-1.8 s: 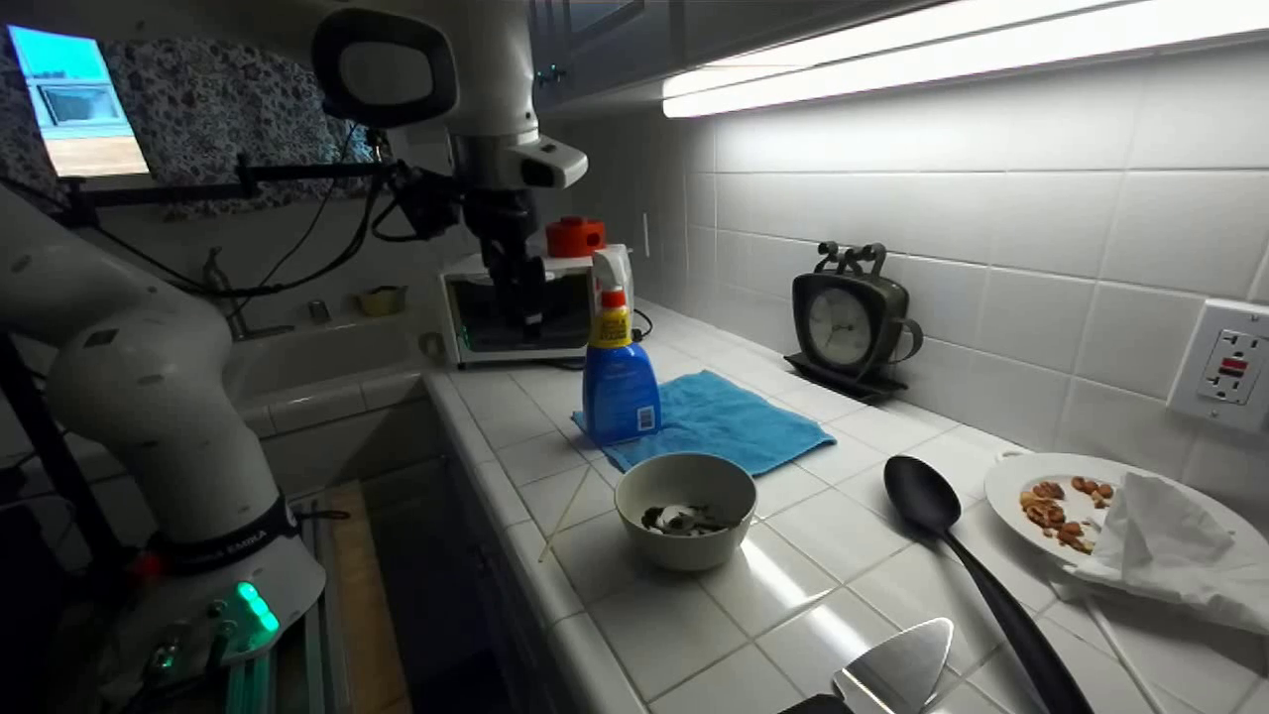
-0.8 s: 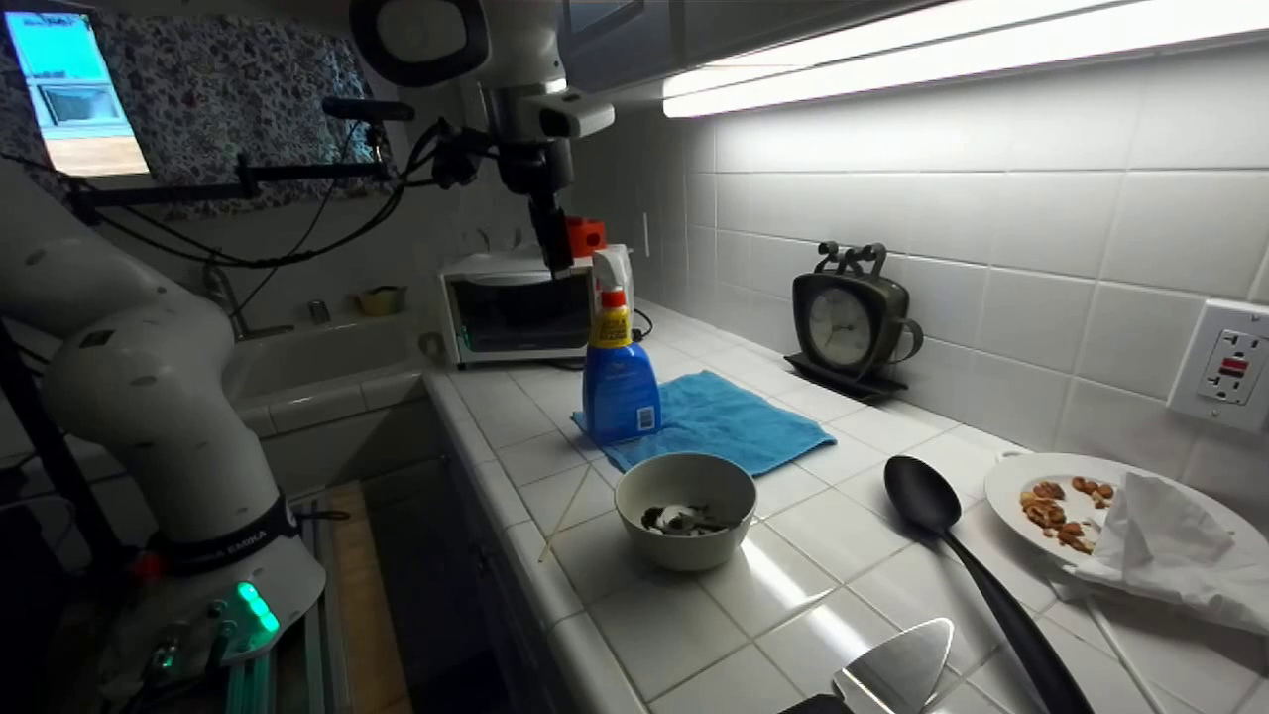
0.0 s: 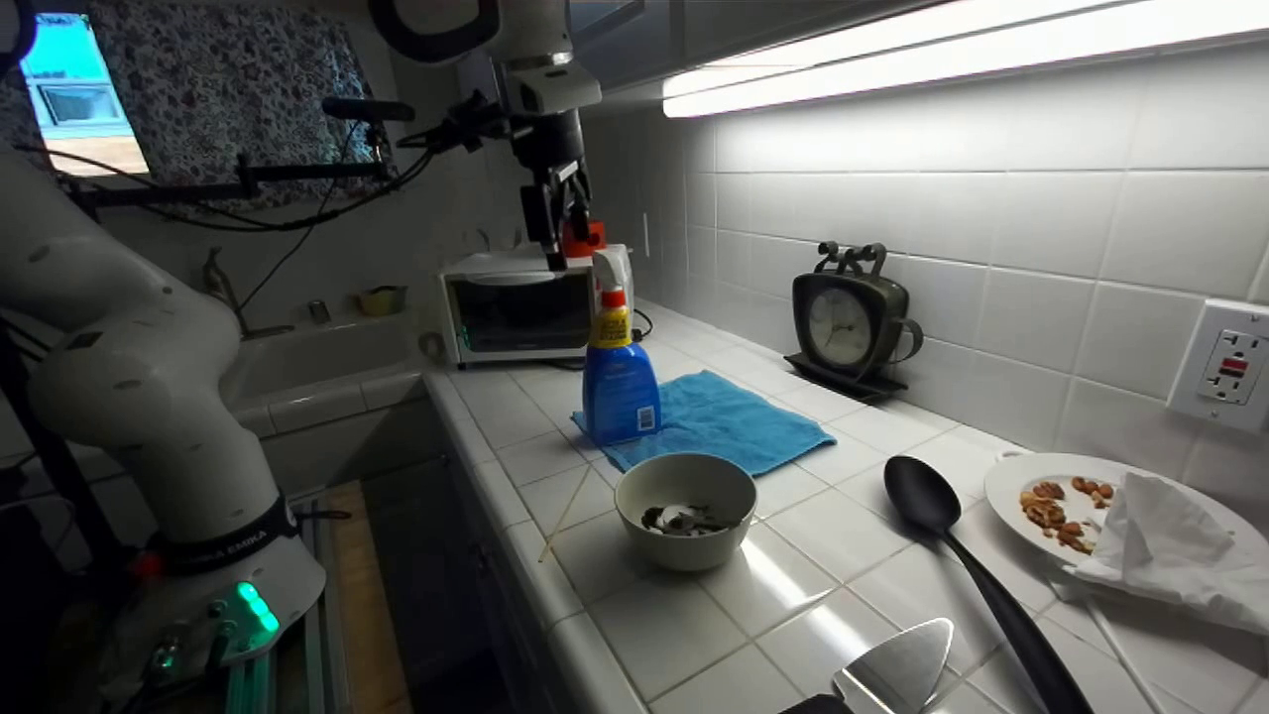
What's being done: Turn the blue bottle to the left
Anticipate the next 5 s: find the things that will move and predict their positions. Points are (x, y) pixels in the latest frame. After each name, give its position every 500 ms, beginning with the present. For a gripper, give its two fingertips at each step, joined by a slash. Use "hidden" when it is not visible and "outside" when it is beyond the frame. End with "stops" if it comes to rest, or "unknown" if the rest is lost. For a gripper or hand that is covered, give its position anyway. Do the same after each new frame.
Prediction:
gripper: (559, 270)/(583, 244) (580, 279)/(606, 252) (592, 272)/(608, 255) (593, 272)/(619, 244) (596, 288)/(618, 263) (603, 289)/(613, 277) (601, 288)/(611, 276) (588, 287)/(596, 275) (593, 277)/(594, 267) (591, 291)/(593, 281) (601, 287)/(594, 279)

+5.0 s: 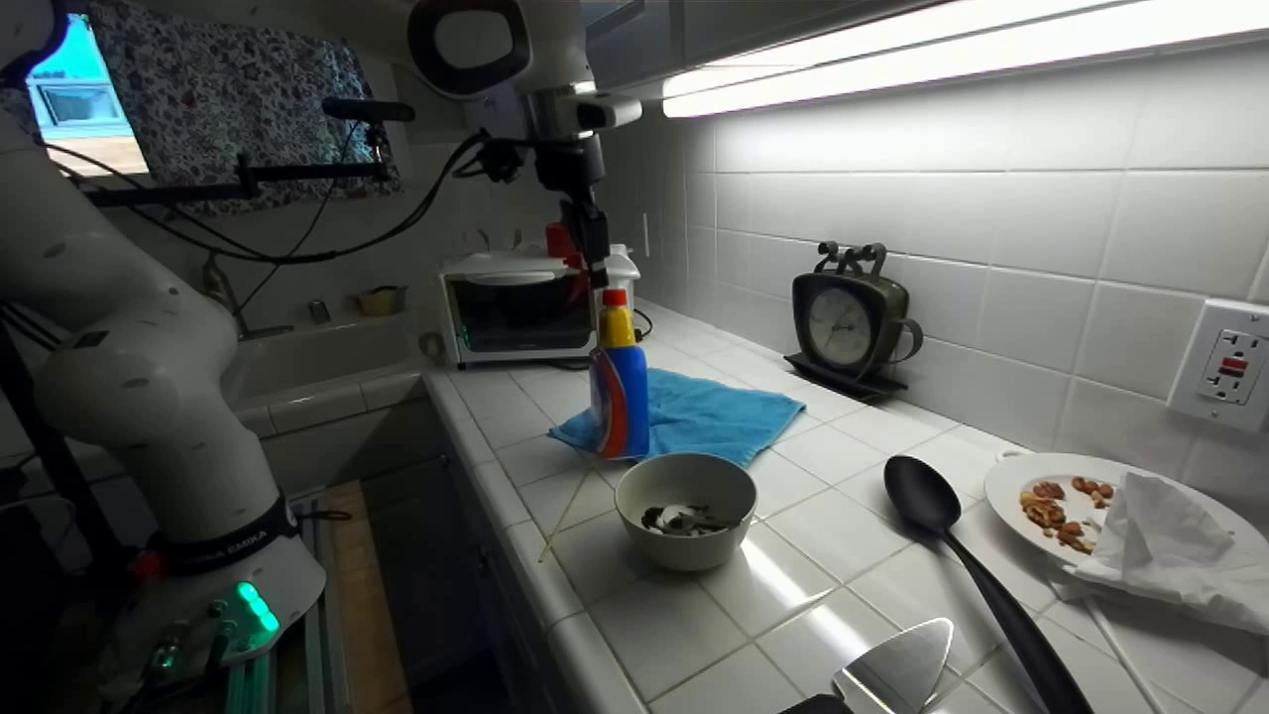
blue spray bottle: (619, 365) (632, 363) (627, 369) (631, 357) (634, 345) (626, 348) (617, 350) (629, 344) (623, 333) (605, 328) (591, 340)
gripper: (601, 287)/(594, 279) (610, 279)/(596, 273) (606, 286)/(592, 280) (612, 283)/(595, 280) (611, 266)/(589, 266) (603, 255)/(580, 256) (600, 267)/(577, 267) (605, 274)/(580, 278) (608, 257)/(583, 264) (582, 255)/(556, 260) (570, 262)/(543, 265)

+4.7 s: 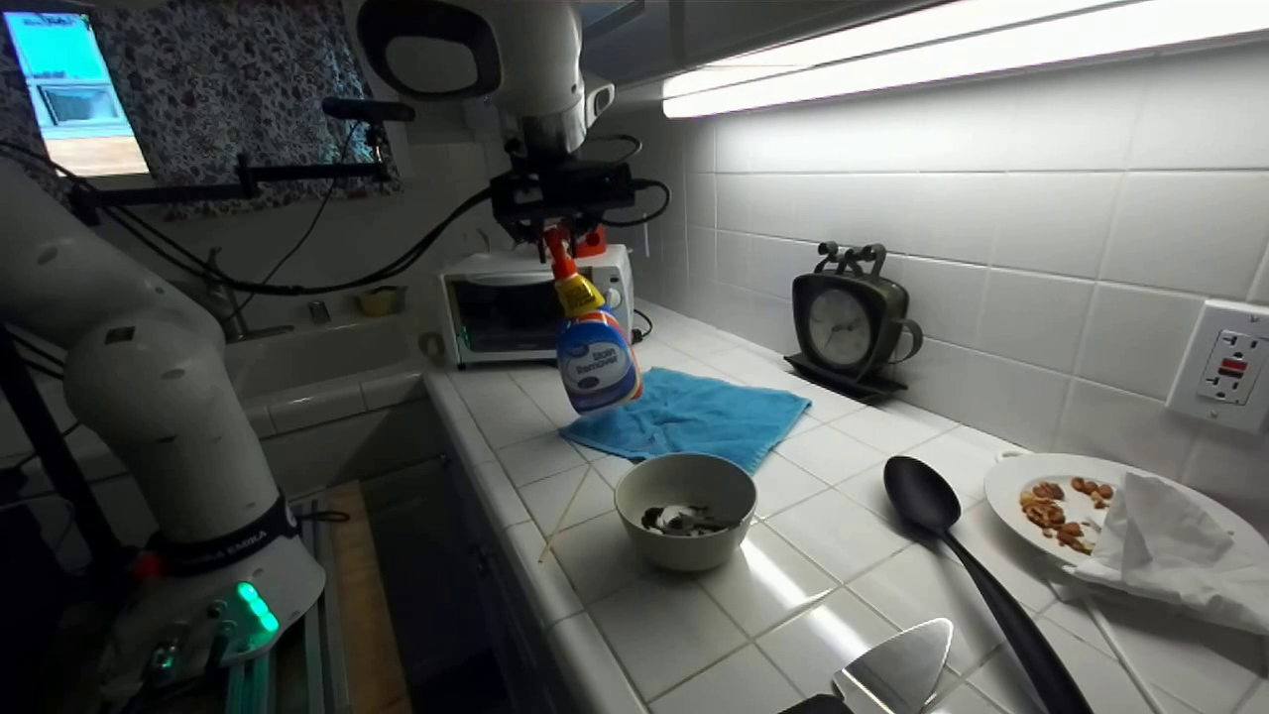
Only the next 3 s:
blue spray bottle: (591, 333) (591, 346) (591, 358) (591, 366) stops
gripper: (572, 257)/(545, 260) (572, 269)/(545, 272) (587, 281)/(551, 283) (623, 246)/(556, 251) (634, 242)/(567, 242) (618, 228)/(550, 225) (595, 223)/(530, 222)

